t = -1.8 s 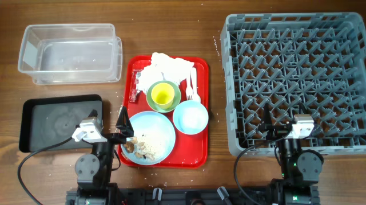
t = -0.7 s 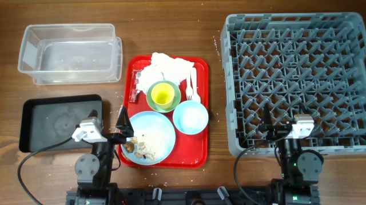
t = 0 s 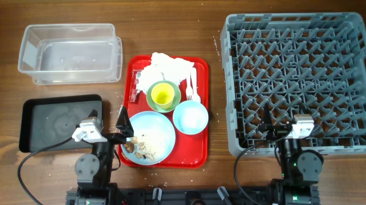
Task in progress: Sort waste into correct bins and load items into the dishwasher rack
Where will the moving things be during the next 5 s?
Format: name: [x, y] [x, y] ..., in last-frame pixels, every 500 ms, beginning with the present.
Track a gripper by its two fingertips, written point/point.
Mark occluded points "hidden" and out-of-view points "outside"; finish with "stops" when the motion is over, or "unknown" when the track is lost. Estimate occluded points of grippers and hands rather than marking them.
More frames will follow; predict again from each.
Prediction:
robot's left gripper: [95, 110]/[123, 107] [120, 110]/[140, 113] [130, 110]/[151, 111] [131, 115]/[157, 104] [133, 101]/[158, 85] [143, 94]/[161, 89] [149, 94]/[161, 92] [146, 84]/[159, 81] [66, 109]/[88, 84] [57, 126]/[76, 98] [58, 126]/[76, 98]
robot's right gripper: [267, 104]/[299, 104] [267, 104]/[299, 104] [267, 104]/[300, 104] [267, 104]/[299, 104] [267, 104]/[299, 104] [267, 104]/[299, 104] [267, 104]/[299, 104] [267, 104]/[299, 104] [267, 104]/[299, 104] [256, 107]/[283, 103] [270, 111]/[256, 108]

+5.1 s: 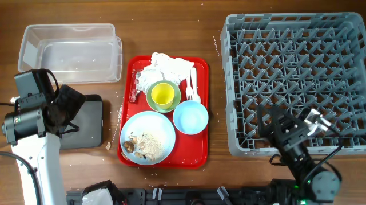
yellow cup: [163, 95] [163, 95] [163, 95] [163, 95] hidden hidden hidden [259, 36] [259, 42] [259, 51] [260, 60]
robot's right gripper: [272, 106]/[259, 105] [207, 60]/[226, 68] [143, 86]/[173, 78] [144, 93]/[161, 89] [149, 99]/[156, 97] [153, 98]/[154, 98] [158, 81]/[158, 81] [239, 38]/[239, 38] [247, 49]/[247, 49] [250, 56]/[251, 57] [264, 57]/[266, 61]

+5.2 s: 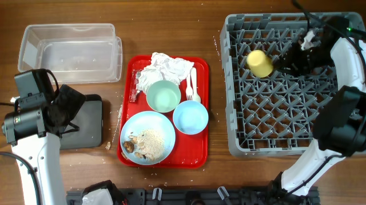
light blue bowl: [190, 117] [190, 117] [190, 117] [190, 117] [190, 117] [191, 118] [201, 113] [244, 89] [279, 70] [281, 77] [283, 84]
green bowl: [164, 96] [164, 96] [164, 96] [164, 96] [164, 96] [164, 96] [165, 97] [169, 98] [173, 99] stops
red tray: [165, 112] [165, 112] [165, 112] [165, 112] [165, 112] [166, 112] [167, 112] [171, 114] [174, 115] stops
blue plate with food scraps: [148, 138] [148, 138] [148, 138] [148, 138] [148, 138] [148, 138] [149, 138] [153, 140] [157, 141] stops
crumpled white tissue: [150, 79] [150, 79] [150, 79] [150, 79] [150, 79] [150, 79] [152, 79] [156, 81] [159, 82] stops
white paper napkin: [172, 68] [172, 68] [172, 68] [172, 68] [172, 68] [172, 68] [173, 69] [176, 71] [178, 73] stops
white plastic fork: [189, 81] [189, 81] [189, 81] hidden hidden hidden [191, 82] [195, 83] [198, 84] stops
white plastic spoon: [196, 88] [196, 88] [196, 88] hidden [196, 88] [196, 88] [198, 88] [202, 90] [205, 91] stops
red wrapper: [137, 85] [137, 85] [137, 85] [137, 85] [137, 85] [138, 85] [139, 86] [144, 87] [147, 88] stops
robot's right gripper: [276, 66]/[279, 69] [257, 54]/[262, 57] [166, 87]/[194, 80] [156, 97]/[182, 92] [175, 125]/[196, 118] [175, 132]/[187, 126] [184, 132]/[184, 132] [197, 110]/[197, 110] [278, 65]/[278, 65] [275, 65]/[275, 65] [283, 71]/[283, 71]

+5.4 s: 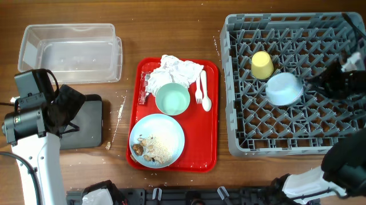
green bowl: [173, 99] [173, 99] [173, 99] [173, 99] [173, 99] [173, 99] [173, 99] hidden [191, 90] [268, 42] [294, 32]
robot's right gripper: [309, 81]/[311, 85] [294, 69]/[298, 71] [242, 52]/[247, 53] [264, 63]/[267, 63] [218, 53]/[235, 54] [149, 103]/[165, 98] [156, 104]/[164, 101] [158, 106]/[159, 105] [169, 99]/[169, 99] [278, 35]/[278, 35] [296, 20]/[296, 20]

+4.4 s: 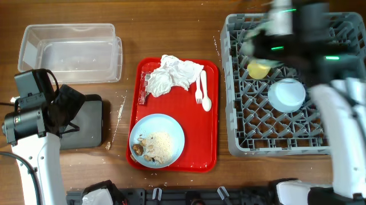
green bowl: [261, 44] [295, 31] [288, 36] [292, 44] [295, 51] [296, 53] hidden [296, 53] stops
robot's left gripper: [58, 126]/[76, 98] [58, 126]/[76, 98] [58, 126]/[76, 98] [58, 126]/[76, 98] [58, 126]/[76, 98] [58, 126]/[76, 98] [58, 126]/[76, 98] [62, 118]/[79, 90] [123, 86]/[147, 71] [151, 67]/[166, 63] [160, 73]/[173, 67]
robot's right gripper: [253, 40]/[253, 40] [297, 23]/[297, 23] [295, 23]/[295, 23] [304, 35]/[304, 36] [336, 39]/[337, 46] [222, 34]/[243, 36] [215, 36]/[245, 41] [319, 23]/[348, 45] stops

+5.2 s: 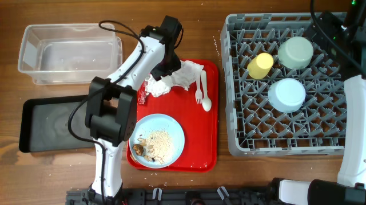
crumpled white tissue: [159, 82] [159, 82] [152, 71] [125, 41] [103, 48] [81, 55] [68, 59] [68, 59] [68, 59] [68, 59] hidden
white paper napkin: [178, 73] [178, 73] [178, 73] [178, 73] [178, 73] [178, 73] [178, 73] [178, 72] [175, 68] [137, 39] hidden
robot's left gripper: [160, 77]/[172, 71] [164, 81]/[164, 81] [161, 73]/[161, 73] [106, 25]/[106, 25] [57, 46]/[72, 22] [113, 44]/[136, 34] [152, 56]/[173, 53] [168, 76]/[180, 75] [174, 73]/[174, 73] [138, 37]/[138, 37] [78, 34]/[82, 31]

